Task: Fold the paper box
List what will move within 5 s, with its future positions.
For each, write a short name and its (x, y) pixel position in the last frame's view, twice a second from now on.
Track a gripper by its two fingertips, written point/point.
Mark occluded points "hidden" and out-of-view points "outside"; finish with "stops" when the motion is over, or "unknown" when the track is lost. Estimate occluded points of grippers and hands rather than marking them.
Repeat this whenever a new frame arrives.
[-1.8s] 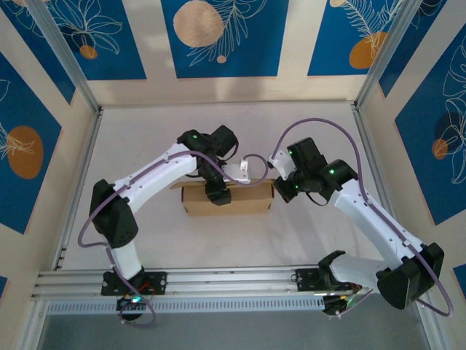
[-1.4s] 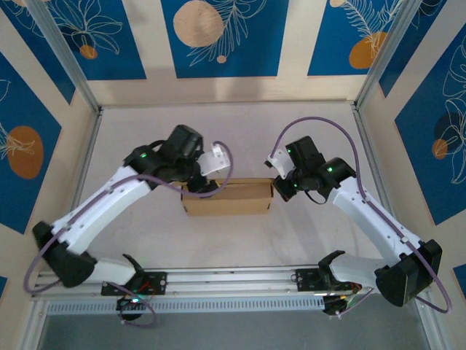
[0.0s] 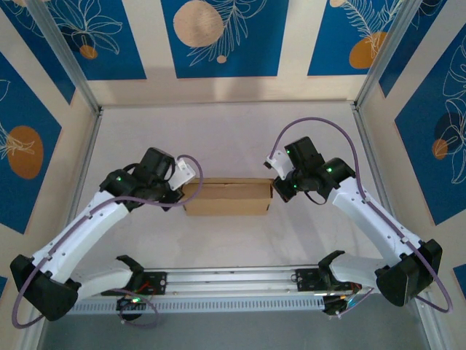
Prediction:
robot's left gripper: (178, 190)/(178, 190) (181, 191)/(181, 191) (183, 188)/(183, 188) (184, 182)/(184, 182) (185, 181)/(185, 181) (186, 181)/(186, 181) (186, 181)/(186, 181) stops
robot's right gripper: (276, 185)/(276, 185) (274, 184)/(275, 184) (270, 181)/(271, 181) (268, 175)/(269, 175) (269, 177)/(270, 178) (268, 180)/(269, 180) (268, 181)/(268, 181) (268, 184)/(268, 184) (268, 189)/(280, 188) (245, 187)/(254, 168) (231, 197)/(233, 175)

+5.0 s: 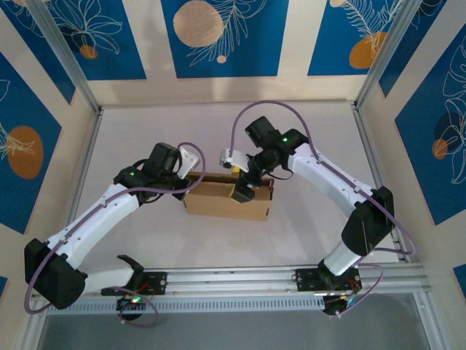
robot's left gripper: (189, 182)/(189, 182) (190, 182)/(190, 182) (190, 182)/(190, 182) (188, 184)/(188, 184) (186, 185)/(186, 185) (181, 183)/(181, 183) (180, 183)/(185, 185) (172, 171)/(188, 178) (178, 154)/(193, 157) (180, 167)/(190, 168) (178, 169)/(188, 169)
robot's right gripper: (231, 197)/(233, 175) (233, 206)/(234, 182) (235, 206)/(235, 185) (235, 201)/(235, 188) (235, 200)/(235, 186) (235, 196)/(235, 183) (236, 195)/(236, 182) stops

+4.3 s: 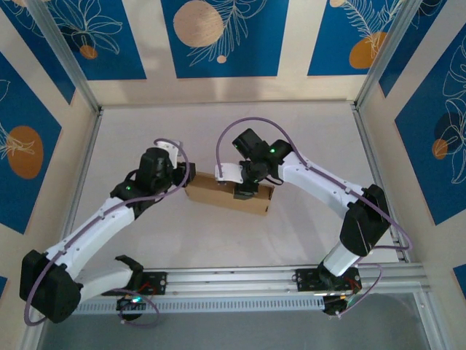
robot's left gripper: (180, 164)/(192, 165) (179, 170)/(188, 170) (179, 168)/(189, 167) (179, 168)/(189, 168) (180, 169)/(190, 168) (179, 169)/(191, 168) (160, 163)/(176, 161) (171, 175)/(180, 172) (166, 182)/(176, 178) (161, 187)/(176, 183) (163, 190)/(177, 186)
robot's right gripper: (235, 195)/(235, 182) (234, 196)/(233, 179) (233, 190)/(234, 170) (260, 151)/(262, 151) (269, 179)/(282, 191) (268, 186)/(275, 194) (267, 184)/(274, 190) (267, 180)/(273, 184) stops

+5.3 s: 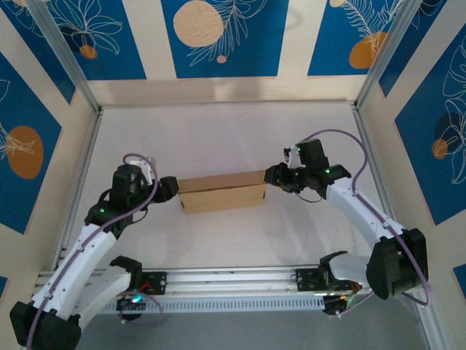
brown cardboard box: (223, 192) (223, 192) (223, 192) (222, 189) (226, 188) (228, 194) (230, 199) (230, 198) (229, 193) (233, 191) (234, 190)
robot's left gripper: (161, 184)/(176, 181) (168, 191)/(180, 188) (175, 192)/(179, 190) (178, 187)/(179, 186) (183, 180)/(185, 180) (185, 203)/(190, 202) (179, 208)/(193, 205) (178, 193)/(192, 192) (190, 187)/(198, 185) (195, 194)/(203, 193) (186, 183)/(208, 183)
robot's right gripper: (264, 179)/(271, 182) (264, 179)/(271, 182) (264, 179)/(270, 182) (264, 179)/(267, 180) (267, 180)/(270, 181) (272, 202)/(277, 201) (272, 204)/(284, 205) (266, 200)/(276, 205) (262, 192)/(268, 194) (266, 181)/(273, 183) (265, 173)/(283, 180)

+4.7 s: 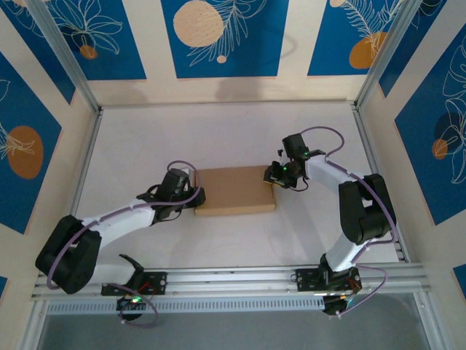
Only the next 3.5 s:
robot's left gripper: (194, 196)/(203, 194) (175, 156)/(201, 158) (140, 158)/(170, 164) (136, 176)/(162, 180) (139, 173)/(163, 175) (143, 162)/(167, 166) stops
robot's right gripper: (266, 180)/(273, 183) (266, 146)/(289, 153) (282, 145)/(309, 139) (285, 175)/(309, 167) (296, 172)/(319, 170) (292, 157)/(314, 154) (292, 161)/(314, 158) (293, 161)/(315, 159)

